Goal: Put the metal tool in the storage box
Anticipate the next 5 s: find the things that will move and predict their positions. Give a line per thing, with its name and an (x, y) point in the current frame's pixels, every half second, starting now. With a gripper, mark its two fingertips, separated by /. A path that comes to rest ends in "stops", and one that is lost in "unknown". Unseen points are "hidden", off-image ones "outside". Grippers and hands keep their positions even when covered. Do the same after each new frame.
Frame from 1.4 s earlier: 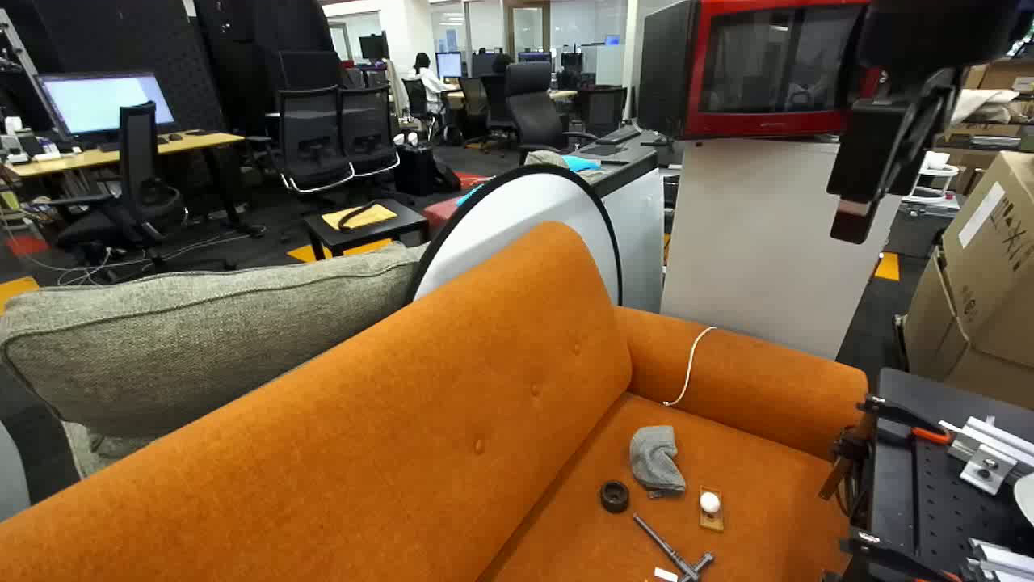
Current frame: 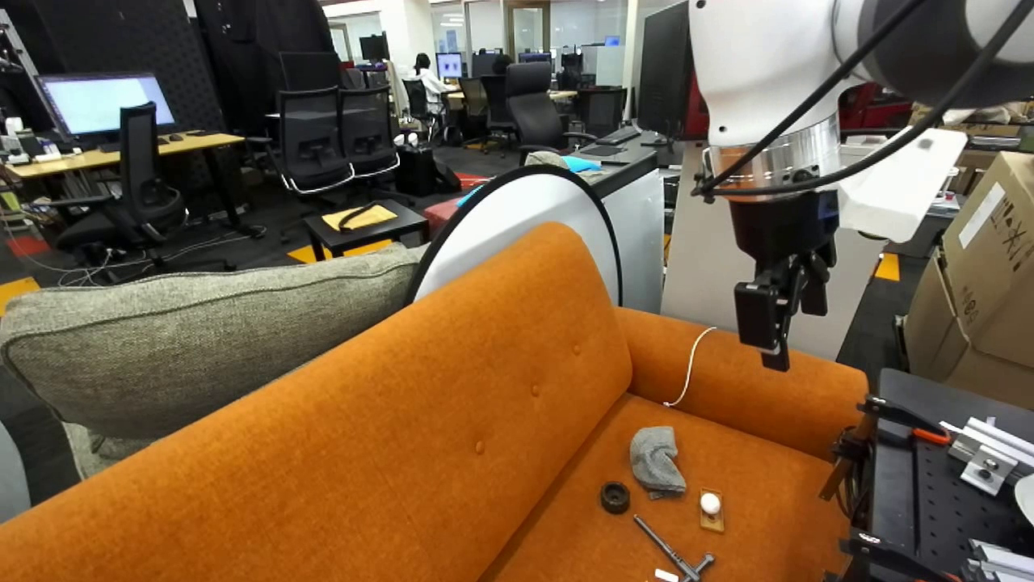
gripper: (812, 315)/(778, 366) (807, 319)/(773, 368) (740, 364)/(706, 402) (702, 394)/(660, 424) (700, 393)/(657, 422) (691, 414)/(649, 440) (686, 457)/(645, 479) (683, 459)/(643, 481) (681, 474)/(640, 494) (683, 506)/(643, 524) (682, 521)/(642, 537)

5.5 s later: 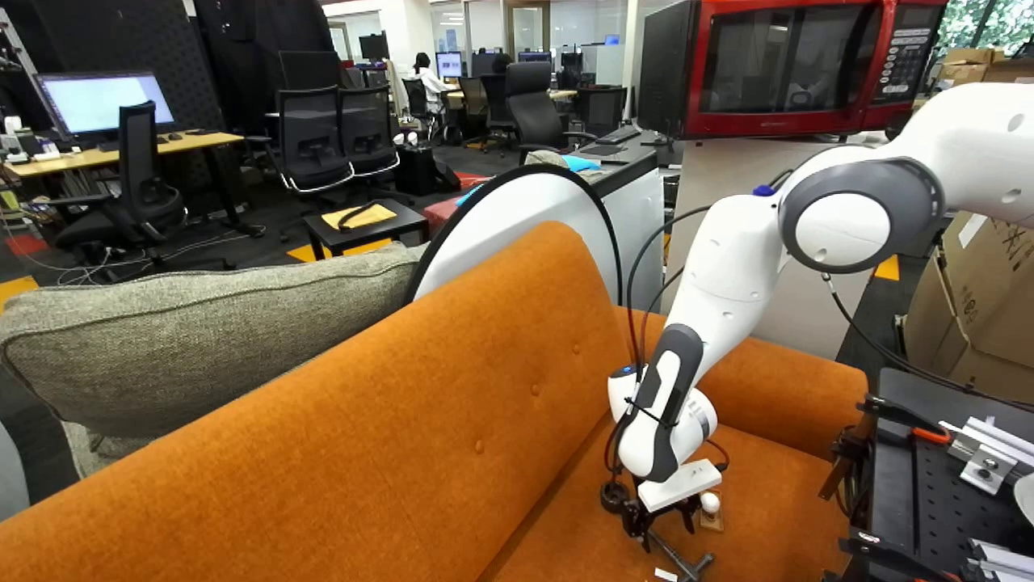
metal T-shaped tool: (674, 553) (674, 553) (674, 553) (660, 539) (645, 526) (613, 529) (569, 544) hidden hidden hidden hidden
gripper: (688, 531)/(649, 548) (687, 536)/(650, 554) (676, 545)/(658, 553) (667, 547)/(661, 549) (654, 533)/(648, 536) (619, 499)/(613, 501) (567, 516)/(560, 520) outside outside outside (557, 564)/outside

